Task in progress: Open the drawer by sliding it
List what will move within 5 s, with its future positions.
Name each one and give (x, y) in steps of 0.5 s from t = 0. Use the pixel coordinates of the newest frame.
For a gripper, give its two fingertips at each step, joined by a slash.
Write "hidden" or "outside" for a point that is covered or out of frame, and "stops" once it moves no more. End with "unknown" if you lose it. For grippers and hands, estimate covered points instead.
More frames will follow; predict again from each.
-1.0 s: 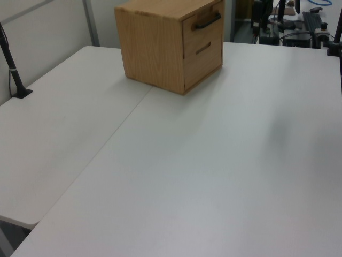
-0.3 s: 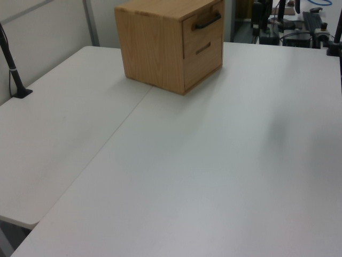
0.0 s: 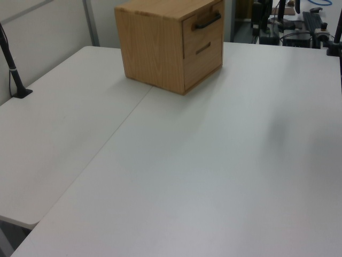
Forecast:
black robot gripper: (255, 35)/(265, 31) (255, 35)/(265, 31) (255, 36)/(264, 31) (251, 36)/(261, 32) (232, 30)/(251, 31) (214, 20)/(234, 30) (212, 10)/(228, 25) (210, 15)/(220, 29) (211, 17)/(217, 27) (209, 18)/(214, 29) (211, 21)/(213, 26)

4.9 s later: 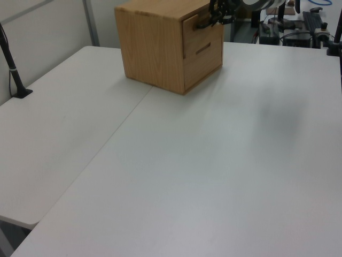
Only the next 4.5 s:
wooden drawer with black handle: (178, 26) (181, 27) (189, 28) (202, 30) (216, 31) (224, 32) (229, 32) stops
black robot gripper: (211, 20)/(212, 26) (214, 21)/(215, 27) (222, 22)/(224, 28) (238, 24)/(240, 29) (254, 25)/(256, 30) (263, 25)/(266, 30) (268, 24)/(274, 28) (266, 18)/(280, 22) (255, 31)/(270, 28) (253, 36)/(266, 30)

